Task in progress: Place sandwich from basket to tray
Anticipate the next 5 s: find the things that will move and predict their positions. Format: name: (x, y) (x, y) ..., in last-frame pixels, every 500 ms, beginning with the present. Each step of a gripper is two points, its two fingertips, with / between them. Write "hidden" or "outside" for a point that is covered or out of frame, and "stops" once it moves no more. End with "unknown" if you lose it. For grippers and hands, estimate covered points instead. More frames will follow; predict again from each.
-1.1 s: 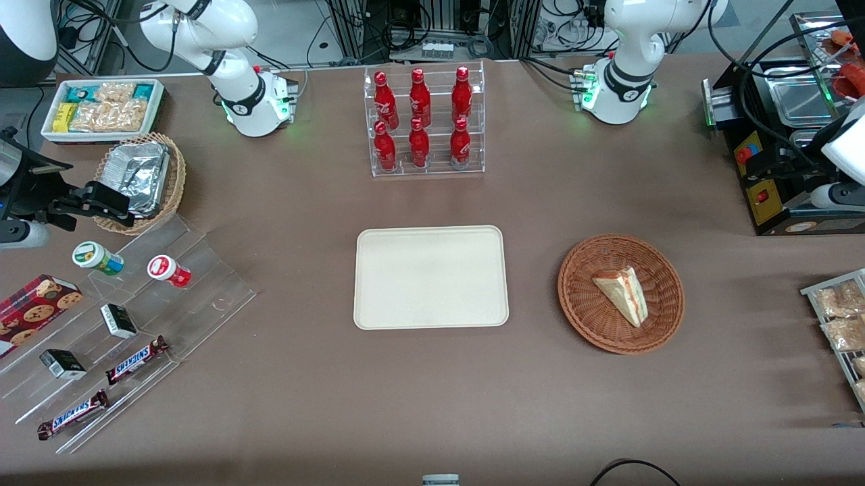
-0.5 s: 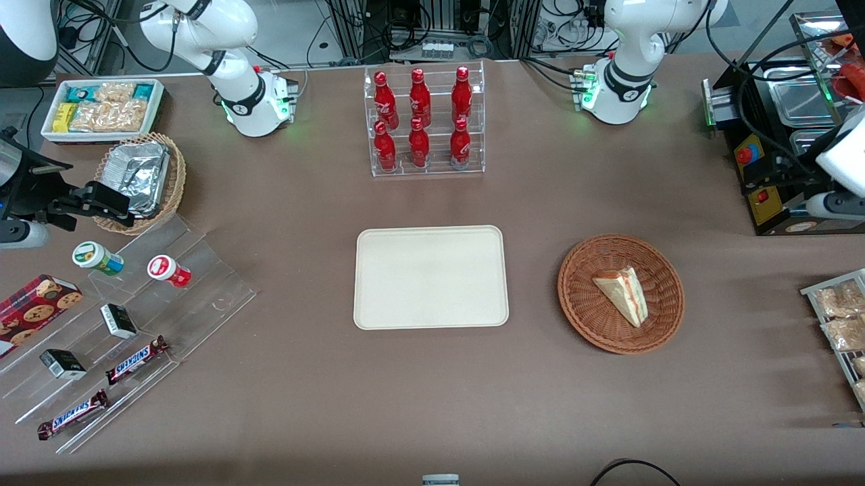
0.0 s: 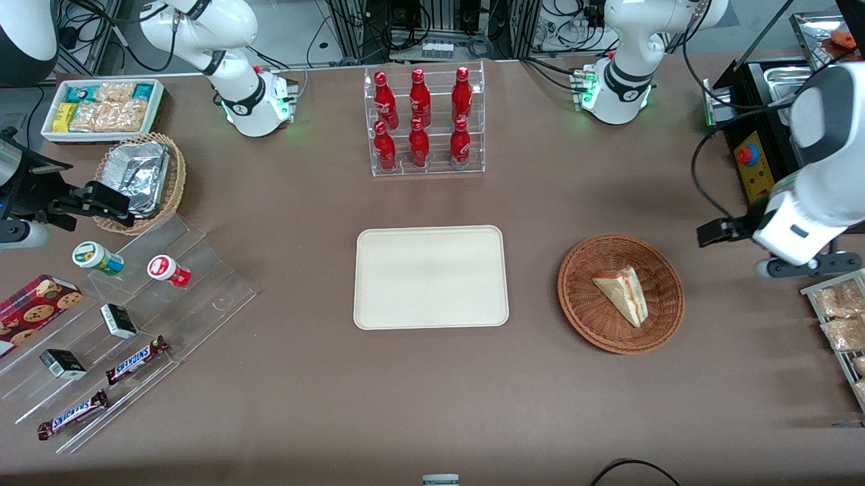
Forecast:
triangular sandwich: (623, 293) (623, 293) (623, 293) (623, 293) (622, 295) (627, 286) (604, 277) (548, 277) (493, 277) (454, 279) (437, 282)
gripper: (702, 242)/(751, 237) (652, 278)/(688, 256) (627, 295)/(655, 271) (612, 297)/(638, 274) (610, 295)/(629, 279) (622, 284)/(630, 277) (622, 261)/(628, 257) (553, 251)/(559, 248) (487, 255)/(494, 254) (446, 263)/(452, 262) (434, 268)/(440, 268)

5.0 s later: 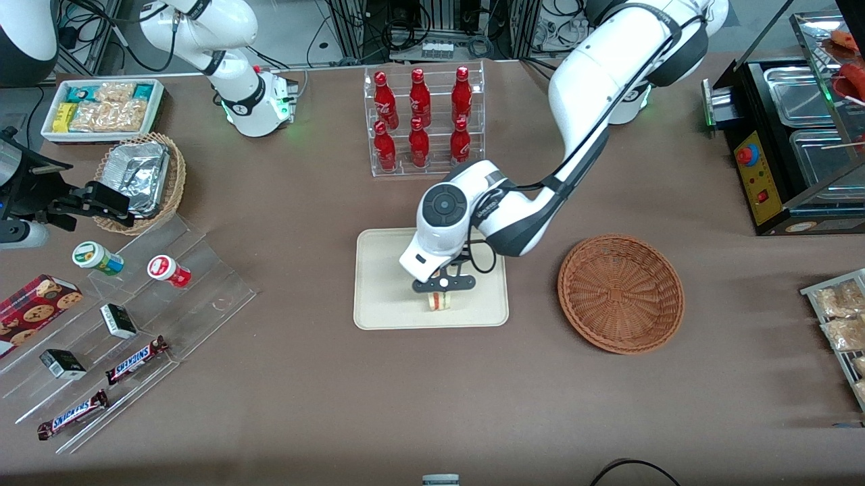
gripper: (435, 268)/(441, 267) (427, 269)/(433, 268) (425, 269)/(432, 268) (414, 270)/(446, 267) (431, 259)/(472, 251) (494, 247)/(540, 233) (576, 236)/(627, 227) (650, 218)/(703, 215) (674, 220)/(726, 217) (679, 222)/(731, 220) (685, 222)/(736, 220)

